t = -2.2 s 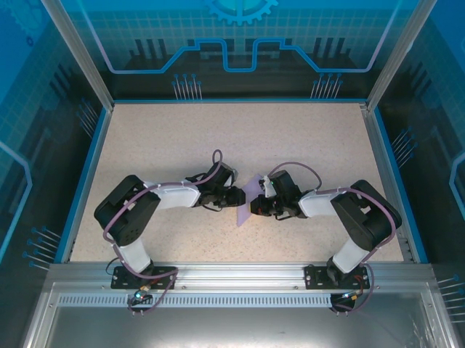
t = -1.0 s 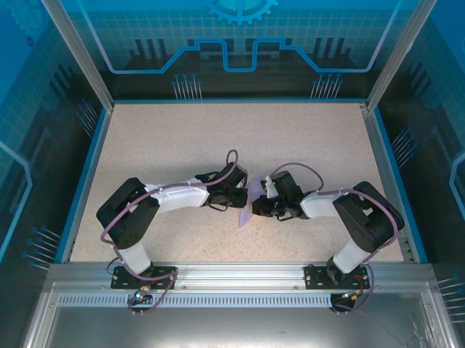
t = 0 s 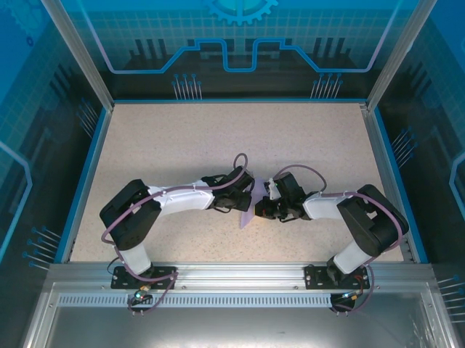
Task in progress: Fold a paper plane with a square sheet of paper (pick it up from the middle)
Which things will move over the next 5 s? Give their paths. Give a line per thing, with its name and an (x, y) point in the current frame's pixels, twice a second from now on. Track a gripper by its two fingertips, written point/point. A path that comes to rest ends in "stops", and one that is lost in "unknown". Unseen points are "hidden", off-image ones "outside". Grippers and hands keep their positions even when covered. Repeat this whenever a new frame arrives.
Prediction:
robot's left gripper: (243, 201)/(246, 202) (243, 202)/(248, 203) (242, 207)/(244, 208) (243, 209)/(244, 209) (247, 211)/(248, 212) (252, 211)/(253, 212) (252, 212)/(253, 212) (251, 212)/(252, 212) (252, 212)/(253, 212) (254, 213)/(255, 213) (255, 214)/(257, 215)

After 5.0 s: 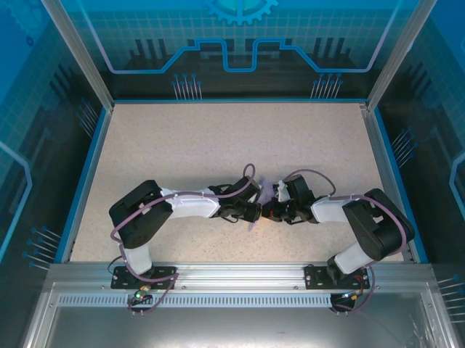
robot's left gripper: (255, 214)/(257, 215) (257, 215)/(258, 215) (257, 215)/(258, 216) (257, 215)/(258, 216) (256, 215)/(259, 216) (253, 214)/(259, 216) (245, 219)/(253, 222) (244, 223)/(247, 224) (244, 223)/(246, 224) (243, 222)/(246, 225) (241, 219)/(247, 224)
robot's right gripper: (261, 214)/(261, 214) (262, 214)/(262, 214) (264, 207)/(267, 208) (263, 207)/(267, 209) (264, 210)/(265, 210) (264, 209)/(264, 209) (264, 209)/(264, 209) (265, 208)/(265, 208) stops

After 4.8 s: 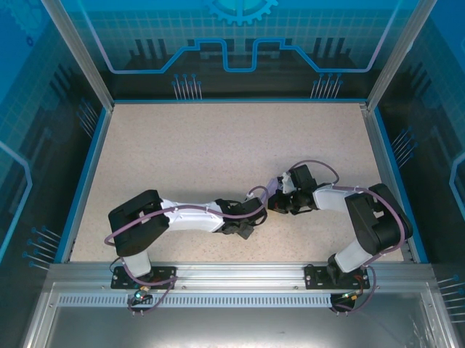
robot's left gripper: (241, 221)/(247, 225) (244, 213)/(251, 217) (250, 217)/(252, 217) stops
robot's right gripper: (268, 207)/(268, 207) (268, 207)/(268, 207) (268, 207)/(268, 207) (268, 207)/(268, 207) (268, 207)/(268, 207) (272, 201)/(275, 202) (273, 191)/(273, 191) (260, 203)/(260, 203) (260, 203)/(260, 203) (265, 198)/(265, 198) (269, 191)/(269, 191)

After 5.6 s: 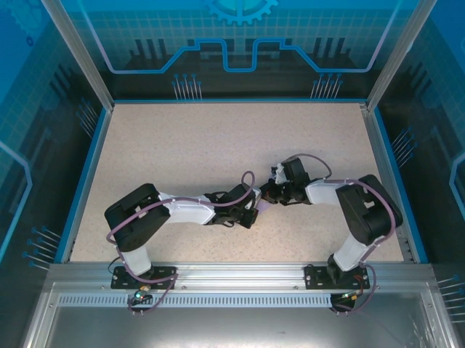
robot's left gripper: (252, 217)/(252, 217) (252, 217)/(252, 217) (251, 216)/(251, 216) (248, 216)/(248, 216) (246, 218)/(246, 218) (246, 218)/(246, 218) (243, 220)/(243, 220) (240, 224)/(240, 224) (235, 224)/(236, 224) (246, 209)/(255, 214) (250, 208)/(254, 210)
robot's right gripper: (258, 196)/(258, 196) (259, 192)/(259, 192) (262, 185)/(262, 185) (270, 175)/(270, 175) (274, 174)/(274, 174) (256, 202)/(256, 202) (254, 202)/(254, 202) (254, 202)/(254, 202) (255, 199)/(257, 200) (277, 180)/(284, 183) (286, 189)/(294, 194)

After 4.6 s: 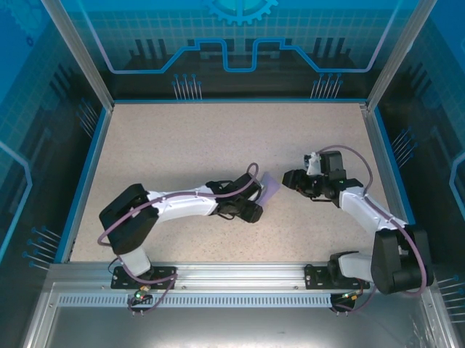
robot's left gripper: (247, 209)/(257, 214) (250, 208)/(252, 209) (249, 203)/(249, 203) (253, 200)/(253, 200) (251, 202)/(251, 202) (250, 201)/(250, 201) (249, 202)/(249, 202) (244, 200)/(250, 200) (229, 199)/(239, 200) (224, 203)/(234, 203) (220, 202)/(237, 203)
robot's right gripper: (282, 180)/(289, 185) (287, 189)/(294, 194) (276, 196)/(284, 203) (260, 195)/(268, 203) (256, 192)/(263, 201) (254, 196)/(258, 201) (252, 196)/(254, 198) (256, 195)/(256, 195) (266, 202)/(266, 202) (263, 206)/(266, 206) (259, 207)/(265, 205)

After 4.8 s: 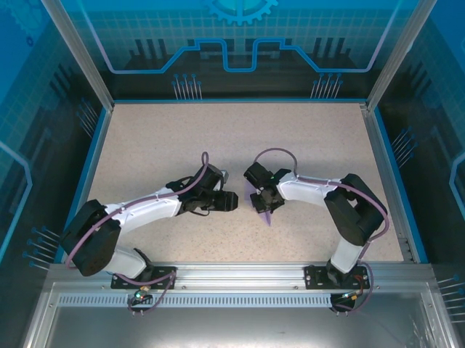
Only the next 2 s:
robot's left gripper: (222, 203)/(235, 203) (215, 197)/(237, 197) (201, 188)/(224, 191) (154, 170)/(179, 167) (151, 166)/(175, 165)
robot's right gripper: (260, 207)/(265, 206) (257, 204)/(267, 201) (257, 191)/(273, 186) (295, 170)/(318, 168) (302, 163)/(327, 161)

